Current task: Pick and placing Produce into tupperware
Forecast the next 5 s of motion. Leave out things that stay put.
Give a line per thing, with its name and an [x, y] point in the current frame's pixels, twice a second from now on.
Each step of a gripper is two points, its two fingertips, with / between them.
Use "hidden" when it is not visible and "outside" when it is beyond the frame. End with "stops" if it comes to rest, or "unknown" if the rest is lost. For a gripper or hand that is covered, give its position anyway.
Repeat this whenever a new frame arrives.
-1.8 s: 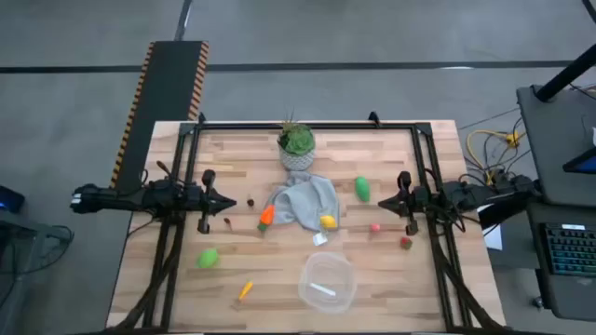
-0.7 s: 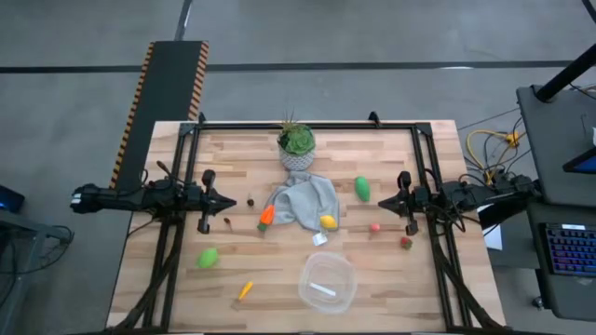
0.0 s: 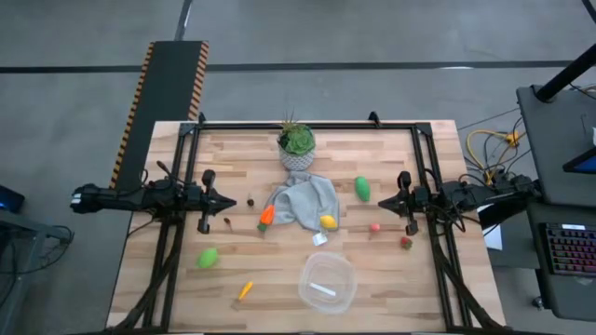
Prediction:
robot's right gripper: [378, 204]/[378, 204] [378, 204]/[378, 204] [378, 204]/[378, 204] [378, 204]/[378, 204] [378, 204]/[378, 204] [379, 202]/[379, 202] [394, 198]/[392, 190] [376, 199]/[376, 180] [378, 208]/[379, 192] [374, 226]/[377, 213] [372, 233]/[375, 221]

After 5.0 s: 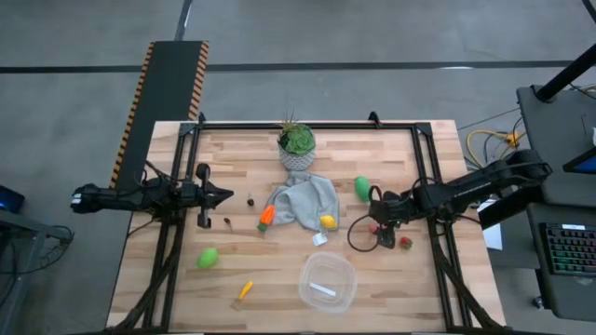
small pink toy fruit: [374, 227] [374, 227] [375, 226] [368, 232] [354, 244] [346, 251] hidden hidden [322, 263] stops
robot's right gripper: [372, 233]/[375, 221] [371, 235]/[373, 223] [372, 233]/[373, 225] [372, 233]/[373, 229] [352, 239]/[351, 236] [340, 268]/[339, 265] [341, 273]/[340, 270] [339, 267]/[338, 257] [381, 231]/[386, 224] [398, 242]/[408, 236] [401, 243]/[412, 238]

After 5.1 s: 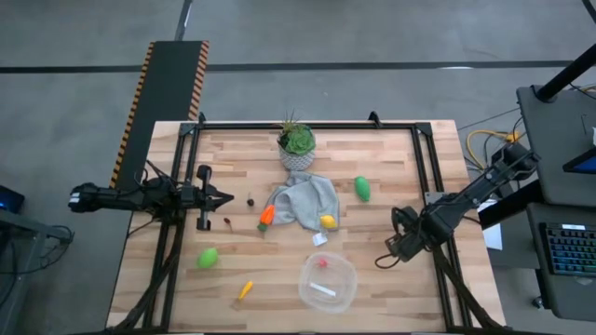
robot's right gripper: [401, 244]/[413, 238] [401, 245]/[414, 239] [399, 247]/[411, 241] [402, 245]/[407, 242] [396, 250]/[401, 246] [351, 254]/[355, 249] [340, 268]/[342, 261] [335, 273]/[338, 266] [333, 273]/[337, 262] [329, 236]/[334, 224] [326, 211]/[331, 193]

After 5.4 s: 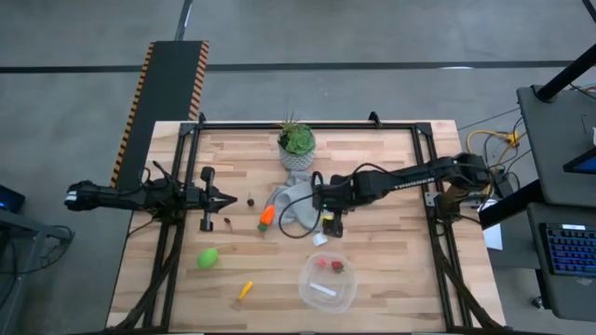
yellow toy lemon: [328, 221] [328, 221] [328, 221] [328, 221] [328, 220] [328, 219] [320, 235] [320, 256] hidden hidden hidden
robot's right gripper: [324, 222]/[327, 203] [327, 229]/[330, 211] [324, 230]/[328, 213] [324, 230]/[329, 214] [326, 228]/[329, 216] [325, 226]/[327, 217] [315, 235]/[317, 225] [322, 263]/[323, 252] [321, 281]/[322, 269] [322, 286]/[323, 271] [318, 244]/[322, 228]

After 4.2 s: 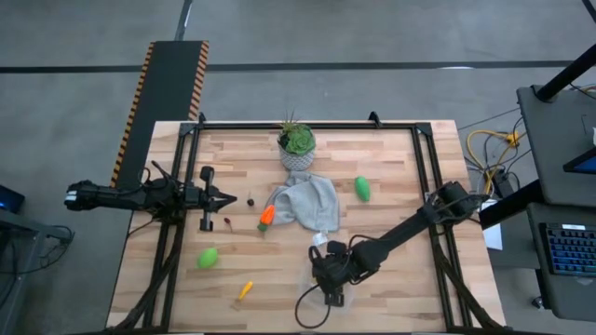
dark green toy cucumber: [362, 189] [362, 189] [362, 189] [362, 189] [362, 189] [362, 189] [362, 189] [363, 188] [359, 193] [344, 221] hidden
robot's right gripper: [322, 284]/[323, 272] [320, 285]/[321, 269] [330, 211]/[337, 197] [349, 174]/[363, 160] [356, 186]/[370, 174] [354, 195]/[367, 184] [354, 193]/[365, 185] [355, 191]/[363, 185] [352, 193]/[359, 186] [337, 215]/[343, 206] [327, 269]/[331, 258]

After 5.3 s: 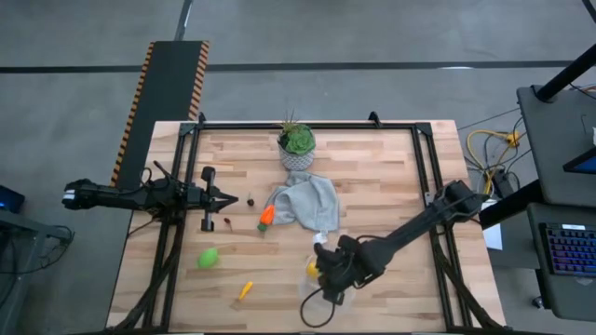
robot's left gripper: [239, 199]/[239, 199] [239, 199]/[239, 199] [239, 199]/[239, 199] [239, 199]/[239, 199] [238, 199]/[238, 199] [239, 199]/[239, 199] [238, 198]/[238, 198] [240, 198]/[240, 198] [241, 199]/[241, 199] [241, 197]/[241, 197] [239, 178]/[241, 188]
robot's right gripper: [329, 278]/[332, 266] [330, 283]/[333, 270] [329, 285]/[334, 269] [328, 283]/[332, 266] [311, 250]/[315, 234] [316, 244]/[315, 225] [355, 234]/[352, 216] [378, 211]/[377, 200] [374, 194]/[374, 194] stops

